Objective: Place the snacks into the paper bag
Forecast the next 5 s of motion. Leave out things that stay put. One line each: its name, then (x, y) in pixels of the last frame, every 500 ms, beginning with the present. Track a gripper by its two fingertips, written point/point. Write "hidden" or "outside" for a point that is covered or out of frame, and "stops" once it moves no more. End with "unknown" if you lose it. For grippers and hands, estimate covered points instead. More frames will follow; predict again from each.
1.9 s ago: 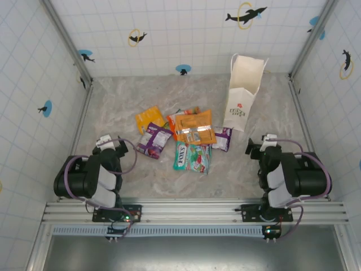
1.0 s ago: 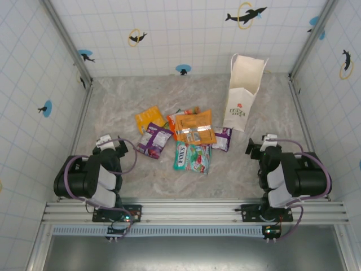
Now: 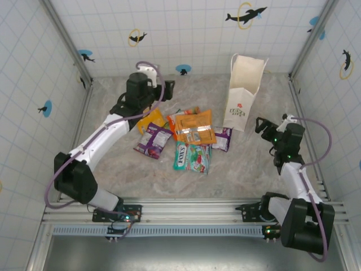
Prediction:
white paper bag: (243, 92) (243, 92) (243, 92) (243, 92) (243, 92) (238, 93) (234, 94) (232, 94) (230, 94) (221, 86) (208, 71)
robot's left gripper: (157, 81)/(174, 83) (181, 83)/(195, 85) (180, 83)/(195, 86) (181, 83)/(196, 86) (182, 84)/(197, 86) (183, 84)/(198, 87) (197, 73)/(210, 75) (205, 76)/(215, 76) (208, 78)/(214, 77) (206, 79)/(206, 79) (193, 59)/(193, 59)
robot's right gripper: (258, 118)/(273, 126) (261, 84)/(275, 89) (261, 51)/(268, 56) (257, 53)/(263, 60) (248, 56)/(254, 62) (249, 58)/(249, 58) (233, 58)/(233, 58) (233, 60)/(233, 60) (231, 60)/(231, 60) (230, 60)/(232, 61) (249, 60)/(258, 62)

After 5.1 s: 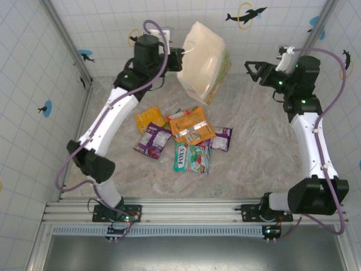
white paper bag: (203, 63) (146, 84) (120, 108) (116, 116) (115, 119) (120, 117) (126, 113) (133, 110) (141, 111) (149, 115) (153, 124)
purple berry snack packet: (153, 141) (153, 141) (153, 141) (153, 141) (153, 141) (156, 140) (161, 139) (166, 138) (178, 130) (191, 114) (199, 99)
orange pouch with silver stripe: (192, 127) (192, 128) (192, 127) (193, 126) (194, 126) (196, 126) (198, 126) (200, 126) (207, 130) (207, 134) (204, 133)
red-orange candy packet: (184, 123) (184, 123) (184, 123) (185, 122) (185, 121) (186, 120) (187, 119) (189, 118) (197, 117) (203, 117) (204, 118)
green snack packet: (179, 123) (179, 123) (179, 123) (179, 123) (179, 123) (179, 122) (180, 122) (181, 121) hidden (190, 119) (190, 119)
robot's left gripper: (185, 52)/(185, 52) (129, 71)/(129, 71) (102, 93)/(102, 93) (101, 102)/(101, 102) (106, 102)/(106, 102) (108, 100)/(108, 100) (109, 100)/(109, 100) (114, 99)/(114, 99) (125, 98)/(125, 98) (132, 104)/(132, 104) (138, 115)/(138, 115)
robot's right gripper: (246, 63)/(255, 66) (194, 100)/(206, 95) (160, 138)/(170, 128) (152, 147)/(163, 136) (164, 142)/(176, 140) (159, 142)/(170, 145) (154, 135)/(161, 139) (166, 135)/(167, 136) (185, 125)/(186, 126) (189, 109)/(190, 110) (200, 99)/(201, 99)

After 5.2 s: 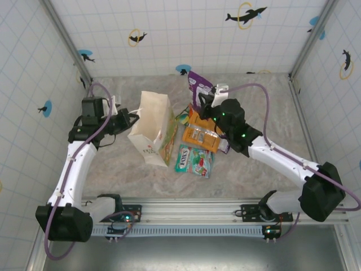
white paper bag: (153, 129) (153, 129) (151, 127) (149, 125) (147, 124) (147, 122) (148, 123) (148, 125) (149, 125) (152, 126) (152, 127)
purple berry snack packet: (201, 93) (166, 84) (158, 84) (149, 85) (146, 87) (158, 98) (150, 126) (145, 131) (145, 131) (150, 133) (151, 134)
robot's left gripper: (138, 117)/(138, 117) (136, 114)/(136, 114) (134, 114)/(134, 114) (133, 113)/(133, 113) (131, 109)/(131, 109) (131, 109)/(131, 109) (131, 111)/(131, 111) (131, 111)/(131, 111) (131, 111)/(131, 111) (134, 112)/(134, 112) (134, 115)/(134, 115)
robot's right gripper: (200, 94)/(201, 94) (169, 86)/(171, 85) (150, 90)/(152, 89) (146, 80)/(148, 78) (147, 89)/(149, 89) (159, 93)/(160, 93) (145, 95)/(157, 91) (169, 98)/(181, 94) (161, 111)/(169, 109) (161, 102)/(161, 102) (168, 106)/(168, 106)

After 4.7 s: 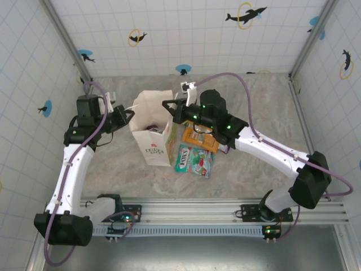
white paper bag: (154, 127) (150, 127) (150, 127) (151, 128) (143, 130) (134, 132) (130, 132) stops
purple berry snack packet: (153, 135) (150, 134) (149, 134) (151, 136) (136, 138) (126, 139) (124, 139) (126, 139) (126, 138) (127, 138) (129, 139)
robot's left gripper: (133, 113)/(133, 113) (134, 114)/(134, 114) (135, 114)/(135, 114) (121, 116)/(132, 109) (110, 111)/(124, 102) (113, 108)/(126, 101) (112, 109)/(126, 101) (113, 110)/(127, 102) (114, 111)/(128, 104) (118, 111)/(130, 104) (120, 111)/(132, 104)
robot's right gripper: (164, 103)/(164, 103) (168, 105)/(168, 105) (170, 104)/(170, 104) (176, 106)/(181, 105) (177, 106)/(184, 105) (168, 112)/(174, 110) (166, 115)/(170, 114) (154, 120)/(158, 120) (137, 118)/(140, 117) (145, 106)/(145, 106) (152, 116)/(155, 115)

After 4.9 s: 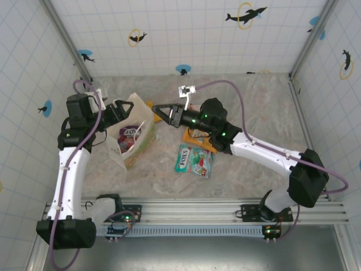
white paper bag: (130, 132) (129, 131) (139, 131) (150, 131) (161, 131) stops
purple berry snack packet: (129, 139) (129, 139) (140, 139) (150, 139) (161, 139) stops
yellow snack pouch: (147, 115) (147, 115) (146, 115) (145, 115) (144, 116) (144, 116) (144, 116) (144, 116) (144, 116) (144, 115) (141, 109)
robot's left gripper: (120, 111)/(132, 104) (119, 111)/(132, 104) (120, 111)/(132, 104) (123, 111)/(135, 105) (127, 112)/(140, 106) (115, 101)/(129, 94) (108, 95)/(119, 85) (123, 128)/(126, 120) (130, 132)/(131, 126) (134, 127)/(135, 123) (138, 122)/(138, 122)
robot's right gripper: (153, 108)/(156, 108) (141, 129)/(145, 129) (128, 116)/(131, 116) (150, 103)/(150, 103) (173, 103)/(173, 103) (175, 106)/(175, 107) (175, 107)/(176, 107) (173, 108)/(173, 108) (171, 107)/(174, 108) (170, 106)/(174, 107) (172, 104)/(176, 104)

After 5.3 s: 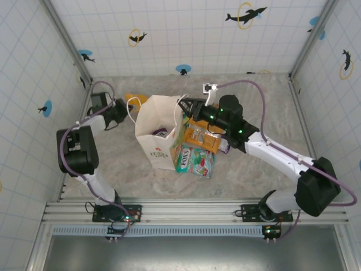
yellow snack pouch: (138, 103) (131, 86) (125, 73) (120, 59) (115, 46) (120, 47) (122, 50) (125, 54) (131, 71) (136, 92) (156, 110)
robot's left gripper: (133, 107)/(133, 107) (127, 88)/(127, 88) (118, 71)/(118, 71) (115, 56)/(115, 56) (116, 54)/(116, 54) (120, 54)/(120, 54) (123, 55)/(123, 55) (117, 62)/(123, 56) (113, 83)/(122, 76) (116, 99)/(124, 92) (119, 96)/(127, 90)
robot's right gripper: (179, 101)/(185, 100) (172, 88)/(183, 83) (153, 96)/(165, 85) (136, 84)/(149, 68) (118, 76)/(131, 60) (126, 69)/(136, 58) (127, 63)/(129, 61) (135, 67)/(136, 66) (145, 54)/(146, 54) (145, 101)/(146, 100) (159, 106)/(163, 105)

